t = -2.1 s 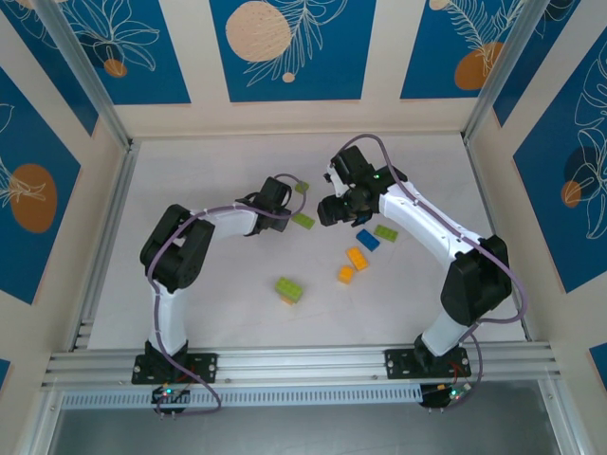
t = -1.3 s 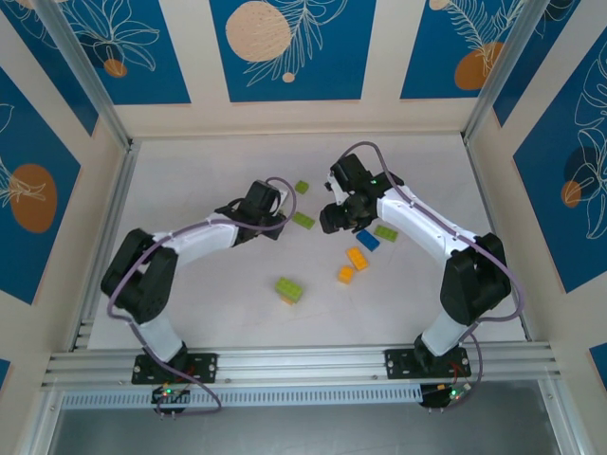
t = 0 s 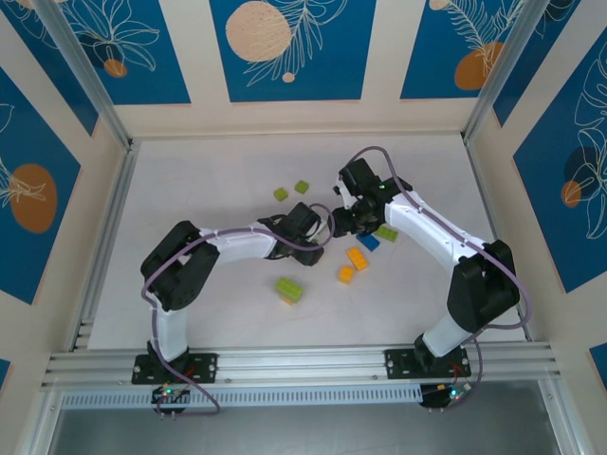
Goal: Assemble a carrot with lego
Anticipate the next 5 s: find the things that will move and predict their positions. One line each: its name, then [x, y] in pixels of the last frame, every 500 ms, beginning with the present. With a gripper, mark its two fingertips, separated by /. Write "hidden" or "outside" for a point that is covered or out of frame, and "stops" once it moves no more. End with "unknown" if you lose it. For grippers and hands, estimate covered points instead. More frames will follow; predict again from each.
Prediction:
robot's left gripper: [301, 243]/[316, 254] [258, 200]/[279, 207] [260, 197]/[280, 204] [268, 188]/[286, 196] [276, 191]/[286, 196] [271, 205]/[279, 208] [266, 226]/[275, 230] [264, 237]/[273, 241] [263, 239]/[271, 244] [276, 244]/[285, 249] [306, 247]/[315, 254]
robot's right gripper: [337, 229]/[355, 224] [338, 226]/[358, 221] [335, 226]/[355, 221] [333, 228]/[352, 224] [333, 228]/[352, 223] [315, 238]/[335, 231] [302, 243]/[319, 233] [304, 249]/[320, 239] [308, 248]/[318, 241] [319, 240]/[328, 235] [339, 229]/[349, 225]

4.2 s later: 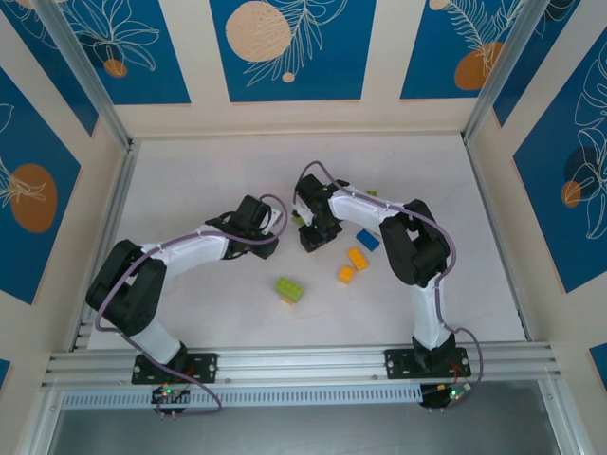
robot's left gripper: [263, 239]/[272, 244] [292, 247]/[301, 253] [312, 246]/[322, 254] [307, 241]/[321, 251] [247, 212]/[266, 218] [223, 219]/[244, 221] stops
robot's right gripper: [311, 248]/[319, 243] [328, 226]/[337, 222] [342, 232]/[352, 228] [348, 232]/[358, 228] [330, 250]/[339, 245] [301, 279]/[308, 272] [296, 287]/[303, 279] [291, 290]/[297, 282] stops

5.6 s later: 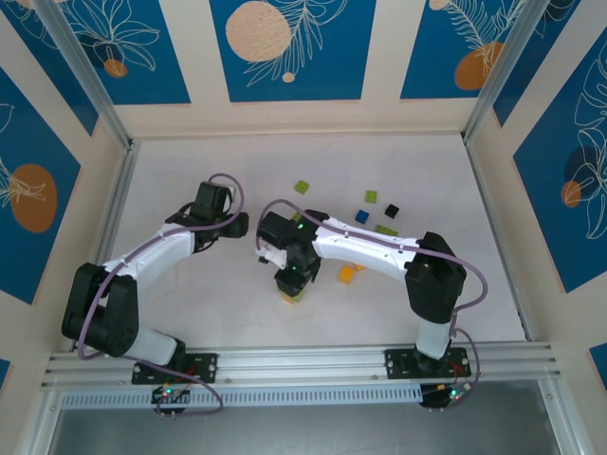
long green lego brick: [303, 220] [303, 220] hidden hidden [303, 220] [303, 220] [303, 219] [303, 218] hidden [301, 274] [296, 278]
robot's right gripper: [291, 291]/[297, 283] [291, 290]/[297, 282] [287, 291]/[299, 275] [298, 238]/[314, 225] [298, 225]/[310, 211] [300, 225]/[311, 212] [301, 227]/[308, 219] [301, 225]/[307, 219] [301, 242]/[309, 236] [303, 273]/[310, 266] [297, 282]/[304, 275]

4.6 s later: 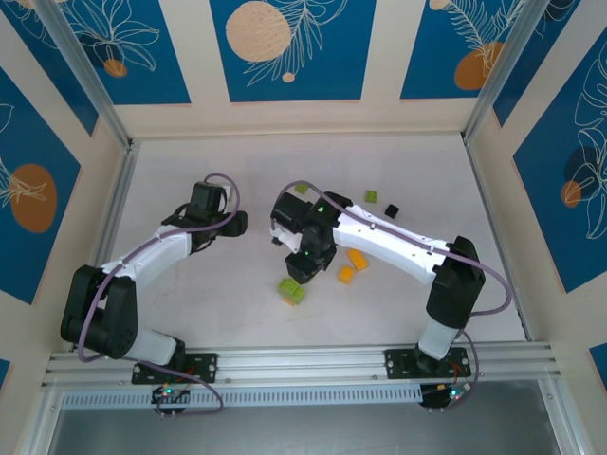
long green lego brick: [301, 274] [295, 279] [292, 283] [291, 286] [291, 287] [290, 287] [289, 288] [290, 288] [290, 289] [291, 290] [295, 291]
robot's right gripper: [301, 277]/[309, 270] [296, 283]/[303, 275] [292, 285]/[299, 278] [292, 290]/[299, 282] [292, 290]/[298, 282] [291, 291]/[298, 283] [290, 292]/[297, 284] [290, 292]/[296, 284] [289, 289]/[296, 282] [292, 291]/[298, 283] [295, 293]/[301, 284]

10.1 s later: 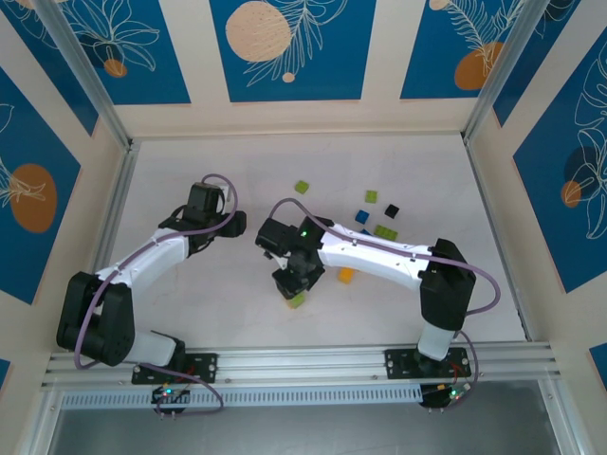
long green lego brick: [290, 292] [290, 292] [290, 292] [288, 292] [288, 292] [288, 292] [281, 282] [278, 288] [282, 297] [285, 303] [286, 303]
orange and green lego stack: [291, 296] [291, 296] [291, 296] [289, 296] [289, 296] [289, 296] [282, 286] [278, 291] [282, 301] [285, 306] [286, 306]
robot's right gripper: [291, 291]/[299, 285] [291, 291]/[299, 285] [290, 292]/[299, 286] [287, 292]/[295, 286] [289, 294]/[297, 287] [288, 294]/[297, 288] [281, 284]/[288, 276] [283, 289]/[287, 279] [285, 302]/[288, 292] [287, 304]/[290, 291] [288, 306]/[292, 288]

